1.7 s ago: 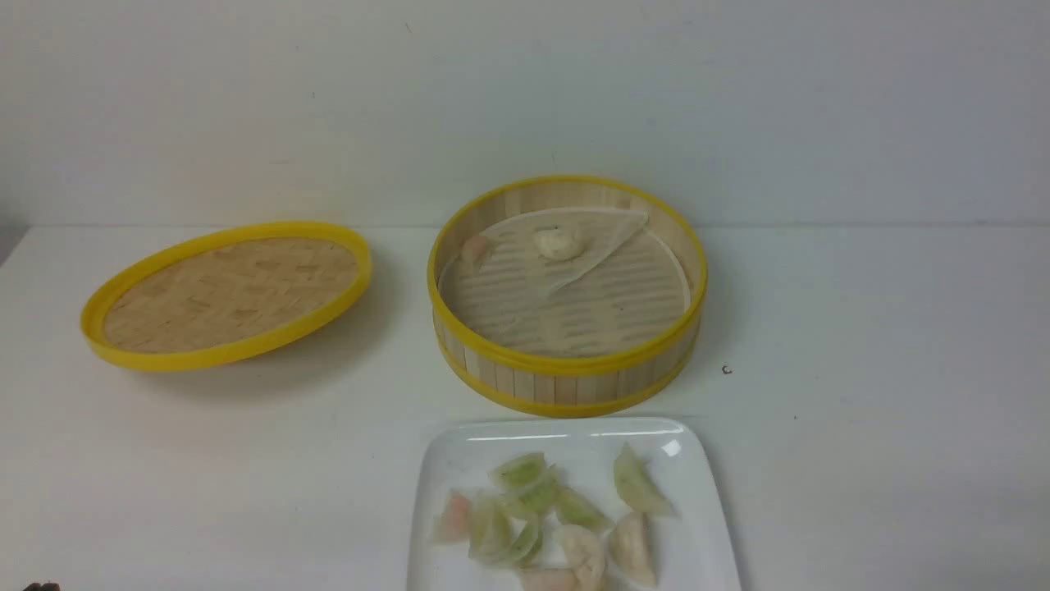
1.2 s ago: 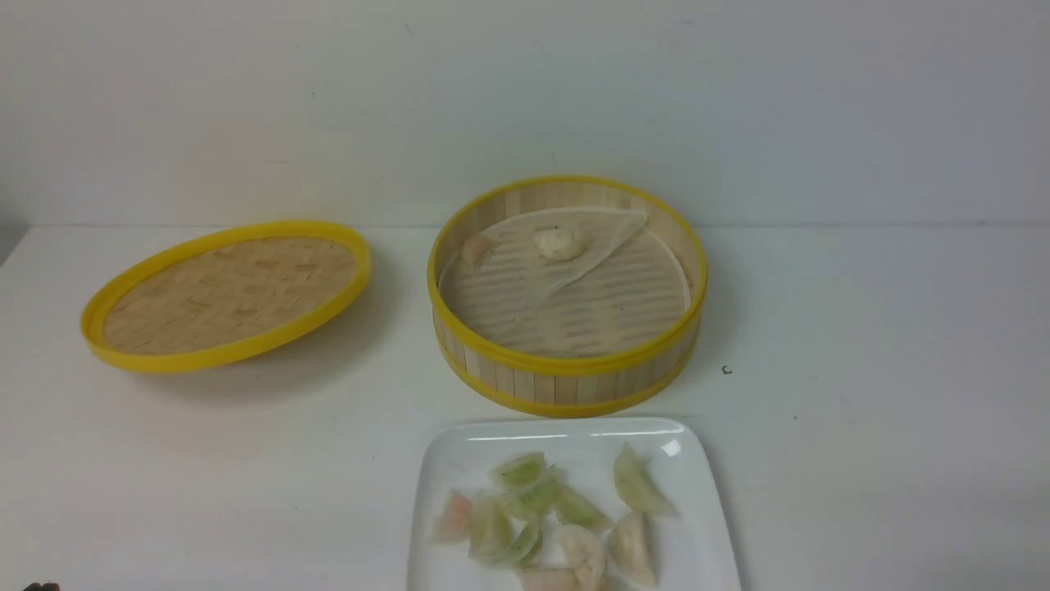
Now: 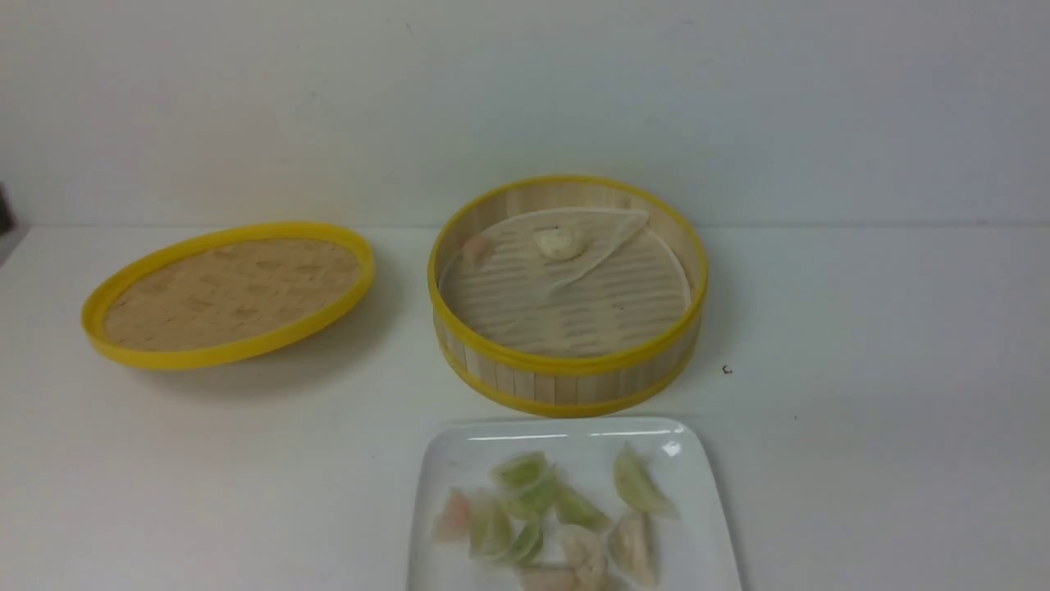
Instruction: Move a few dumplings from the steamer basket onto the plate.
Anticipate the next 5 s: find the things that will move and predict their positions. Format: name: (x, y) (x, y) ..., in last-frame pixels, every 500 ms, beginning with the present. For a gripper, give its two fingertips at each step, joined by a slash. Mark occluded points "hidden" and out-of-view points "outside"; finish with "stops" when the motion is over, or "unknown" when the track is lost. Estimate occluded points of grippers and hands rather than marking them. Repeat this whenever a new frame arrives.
robot's left gripper: outside (401, 230)/(401, 230) (475, 221)/(476, 221) (478, 238)/(503, 262) (459, 236)/(490, 259) (455, 257)/(464, 262) (461, 191)/(472, 196) (472, 443)/(484, 449) outside (384, 542)/(397, 549) (120, 468)/(120, 468)
robot's right gripper: outside outside outside outside outside outside outside (1042, 453)/(1042, 453) (864, 242)/(864, 241) (607, 194)/(641, 171) (547, 240)/(580, 213)

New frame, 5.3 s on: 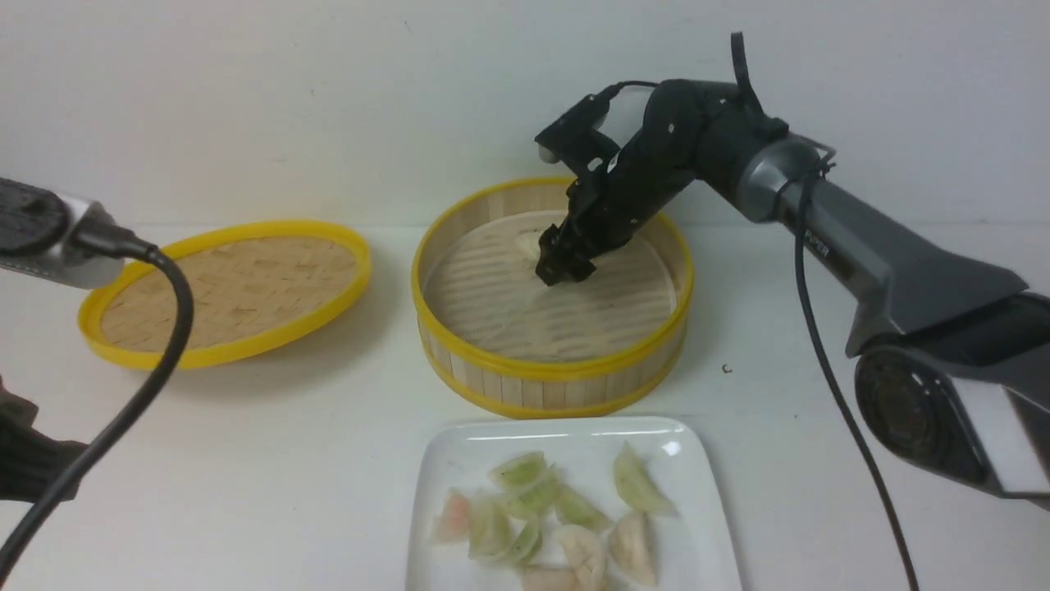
robot's left gripper: (12, 421)/(12, 421) outside outside outside outside outside outside outside (307, 284)/(309, 285) (505, 232)/(517, 236) (524, 229)/(557, 250)
robot's right gripper: (544, 274)/(574, 245) (559, 268)/(576, 227) (564, 255)/(567, 247) (557, 207)/(558, 206) (541, 276)/(557, 240) (542, 276)/(546, 262) (555, 265)/(563, 253) (554, 168)/(597, 156) (688, 183)/(689, 183) (830, 272)/(830, 272) (863, 252)/(863, 252)

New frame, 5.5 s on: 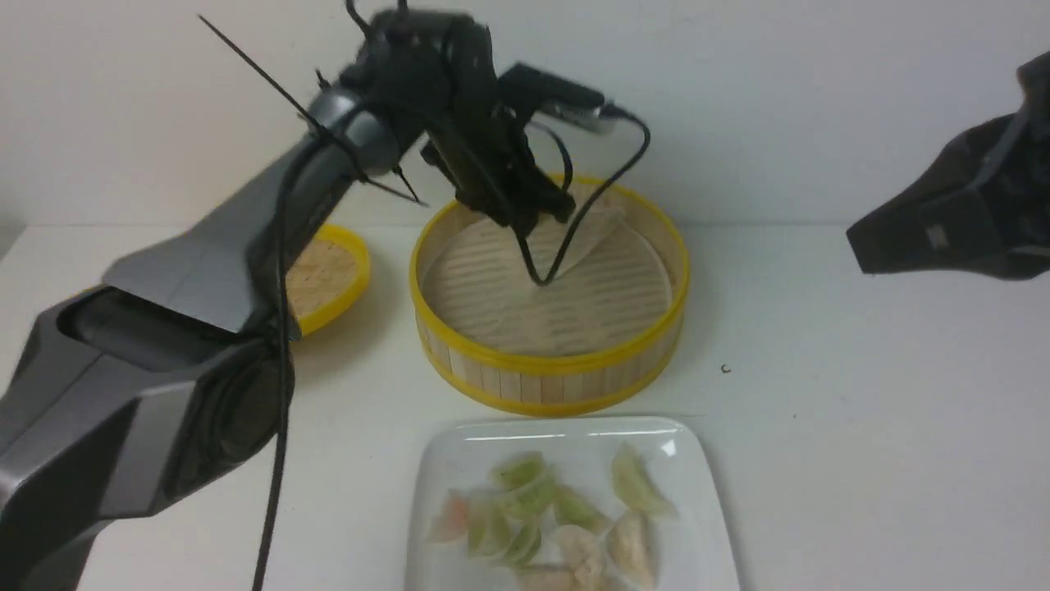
robot's left gripper: (515, 214)/(527, 220) outside (473, 480)/(491, 490) (476, 549)/(530, 585) (361, 384)/(361, 384) (113, 569)/(113, 569) (115, 572)/(115, 572) (63, 550)/(63, 550) outside stops
robot's right gripper: (874, 244)/(874, 244) outside outside outside outside outside outside outside outside outside outside

